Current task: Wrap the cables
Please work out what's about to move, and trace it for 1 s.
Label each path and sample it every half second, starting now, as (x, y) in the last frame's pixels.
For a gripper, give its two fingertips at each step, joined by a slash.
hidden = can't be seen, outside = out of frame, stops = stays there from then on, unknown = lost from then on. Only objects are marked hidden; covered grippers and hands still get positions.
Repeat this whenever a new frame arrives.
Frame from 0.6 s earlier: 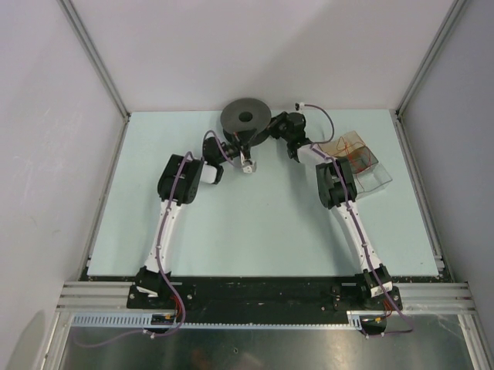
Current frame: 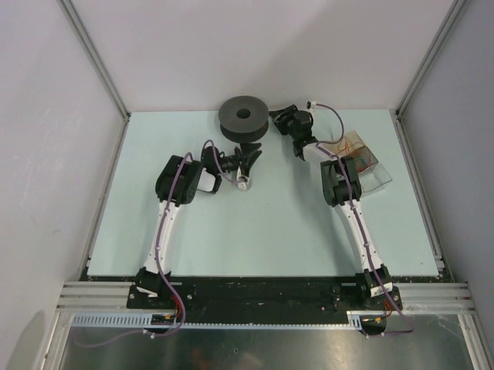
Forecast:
robot's left gripper: (262, 146)/(262, 152) (258, 156)/(259, 167) (239, 135)/(247, 156)
robot's right gripper: (270, 114)/(274, 120) (273, 114)/(282, 125) (280, 86)/(297, 94)

